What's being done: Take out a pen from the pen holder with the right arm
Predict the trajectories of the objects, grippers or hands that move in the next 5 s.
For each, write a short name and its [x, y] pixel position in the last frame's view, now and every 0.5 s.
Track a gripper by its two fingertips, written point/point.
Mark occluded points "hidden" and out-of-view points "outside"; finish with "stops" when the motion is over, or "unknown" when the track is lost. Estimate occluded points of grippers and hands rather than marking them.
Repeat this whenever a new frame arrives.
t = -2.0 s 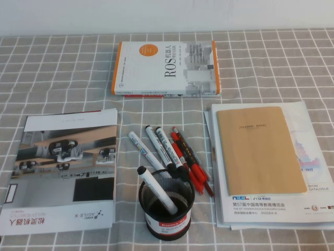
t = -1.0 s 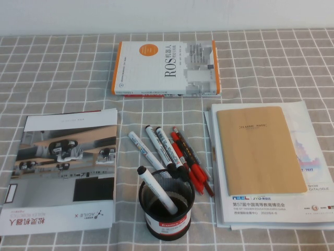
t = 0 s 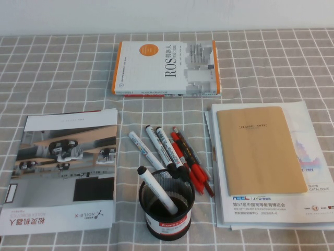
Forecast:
white marker with black cap: [160, 193] [160, 193] [160, 193] [160, 193] [160, 193] [160, 193] [160, 193] [160, 193] [160, 192] [160, 191] [169, 171]
black robot gripper: outside outside outside [266, 170]/[264, 162] [175, 195]/[170, 174] [146, 208]/[134, 179] [139, 202]/[127, 179] [139, 192]/[127, 177] [140, 185]/[131, 173] [141, 178]/[136, 168] [149, 148]/[143, 137]

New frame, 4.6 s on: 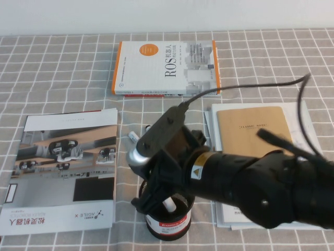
white marker with black cap: [160, 190] [172, 166] [182, 145] [189, 135] [196, 125] [197, 132] [198, 137] [197, 138] [194, 141] stops
black robot gripper: [141, 177]/[137, 167] [151, 141]/[144, 130] [161, 111]/[153, 98] [169, 103]/[165, 94] [176, 95]/[177, 90] [178, 105]/[177, 99] [180, 113]/[176, 104] [183, 107]/[174, 97] [201, 104]/[190, 93] [270, 134]/[263, 119] [327, 205]/[324, 196]

